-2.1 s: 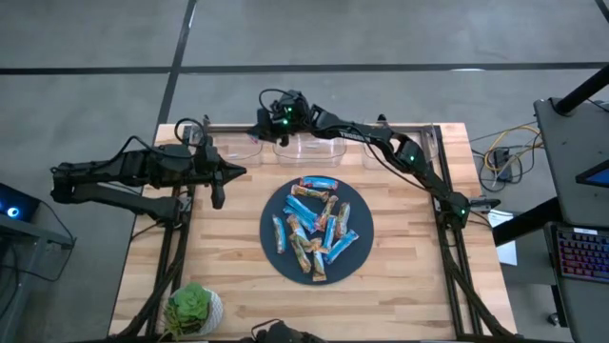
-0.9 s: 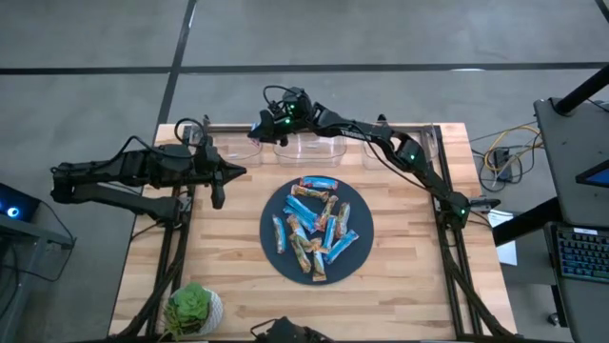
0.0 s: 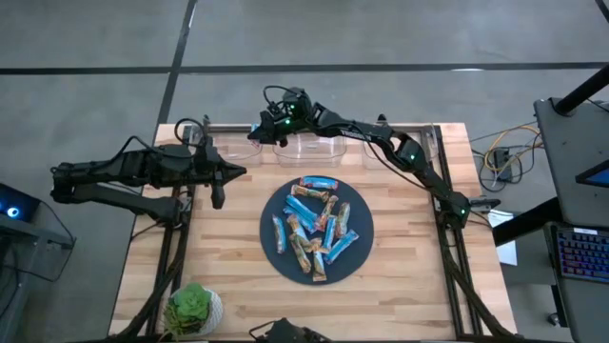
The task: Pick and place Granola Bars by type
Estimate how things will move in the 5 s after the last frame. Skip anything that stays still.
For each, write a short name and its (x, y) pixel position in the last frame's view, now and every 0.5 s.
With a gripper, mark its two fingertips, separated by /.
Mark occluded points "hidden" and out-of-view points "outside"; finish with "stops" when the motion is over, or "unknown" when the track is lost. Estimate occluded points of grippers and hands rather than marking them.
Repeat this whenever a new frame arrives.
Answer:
robot's left gripper: (246, 170)/(246, 170) (246, 170)/(246, 170) (247, 169)/(247, 169) (247, 169)/(247, 169) (247, 169)/(247, 169) (247, 169)/(247, 169) (247, 169)/(247, 169) (254, 165)/(254, 165) (268, 166)/(268, 166) (271, 165)/(273, 173) (274, 169)/(277, 181)
robot's right gripper: (248, 137)/(252, 141) (247, 136)/(253, 141) (246, 132)/(250, 137) (247, 134)/(249, 136) (249, 134)/(249, 134) (265, 125)/(265, 125) (306, 121)/(306, 121) (350, 131)/(350, 131) (355, 147)/(355, 147) stops

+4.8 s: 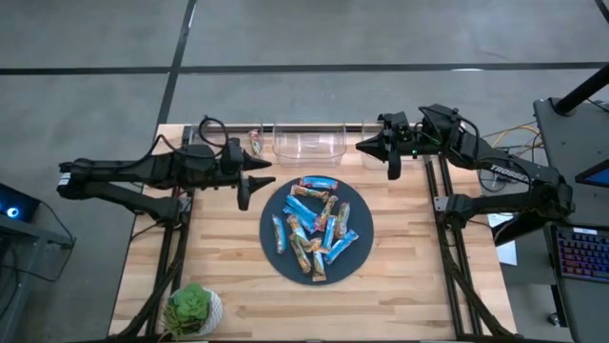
robot's left gripper: (272, 165)/(276, 177) (275, 173)/(278, 185) (273, 180)/(282, 187) (270, 196)/(282, 199) (271, 216)/(284, 217) (270, 227)/(283, 225) stops

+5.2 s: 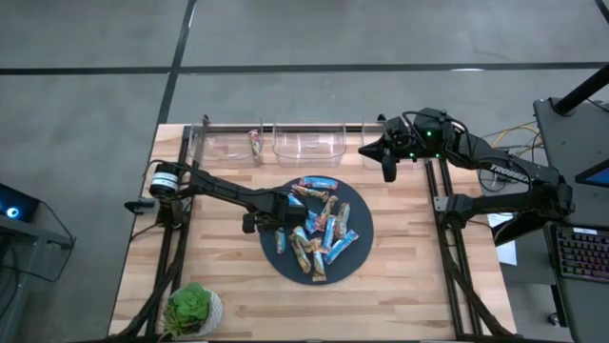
blue wrapped granola bar: (279, 234) (277, 235) (277, 235) (277, 235) (277, 235) (270, 220) (256, 184) (242, 148) (235, 127) (236, 129) (233, 133)
robot's left gripper: (272, 227)/(283, 225) (275, 227)/(280, 226) (277, 226)/(280, 226) (277, 226)/(280, 226) (277, 226)/(280, 226) (274, 222)/(276, 222) (259, 183)/(261, 183) (238, 133)/(240, 133) (232, 116)/(234, 116) (239, 122)/(241, 122) (234, 125)/(236, 125)

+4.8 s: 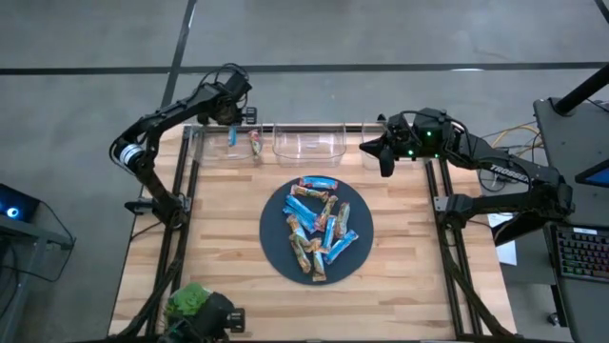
blue wrapped granola bar: (232, 130) (234, 138) (240, 142) stops
robot's left gripper: (233, 121)/(234, 122) (234, 132)/(236, 132) (241, 132)/(243, 132) (240, 134)/(248, 133) (249, 143)/(256, 143) (264, 150)/(264, 150) (284, 161)/(284, 161) (297, 184)/(298, 184) (295, 190)/(295, 190) (283, 187)/(283, 188) (275, 186)/(275, 186)
robot's right gripper: (359, 147)/(359, 147) (359, 147)/(359, 147) (359, 147)/(359, 147) (359, 147)/(359, 147) (359, 147)/(359, 147) (359, 147)/(359, 147) (359, 147)/(359, 147) (359, 147)/(359, 147) (358, 150)/(358, 150) (354, 172)/(354, 172) (353, 185)/(353, 185)

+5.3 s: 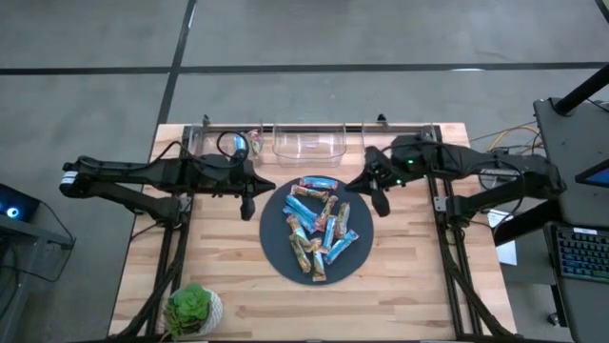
robot's right gripper: (345, 189)/(345, 189) (349, 196)/(349, 196) (355, 201)/(355, 199) (358, 201)/(356, 189) (364, 207)/(358, 195) (355, 207)/(347, 197) (349, 213)/(340, 205) (346, 216)/(336, 208) (350, 216)/(340, 210) stops

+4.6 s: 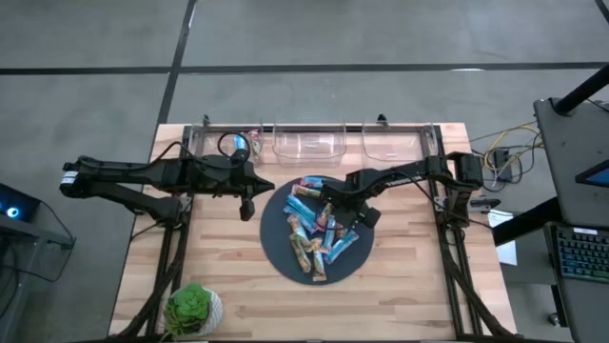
blue and brown wrapped granola bar: (344, 220) (344, 220) (340, 215) (336, 211) (332, 206) (307, 178) (293, 155) (275, 136) (258, 120) stops
robot's left gripper: (274, 186)/(274, 186) (274, 186)/(274, 186) (274, 186)/(274, 186) (274, 187)/(274, 187) (274, 187)/(274, 187) (262, 167)/(262, 167) (260, 165)/(260, 165) (251, 164)/(251, 164) (249, 163)/(249, 163) (248, 161)/(248, 161) (242, 137)/(244, 141)
robot's right gripper: (351, 218)/(342, 212) (350, 217)/(343, 212) (348, 215)/(345, 213) (349, 212)/(346, 210) (334, 201)/(333, 198) (315, 179)/(315, 176) (301, 158)/(301, 155) (286, 144)/(287, 142) (265, 129)/(266, 128) stops

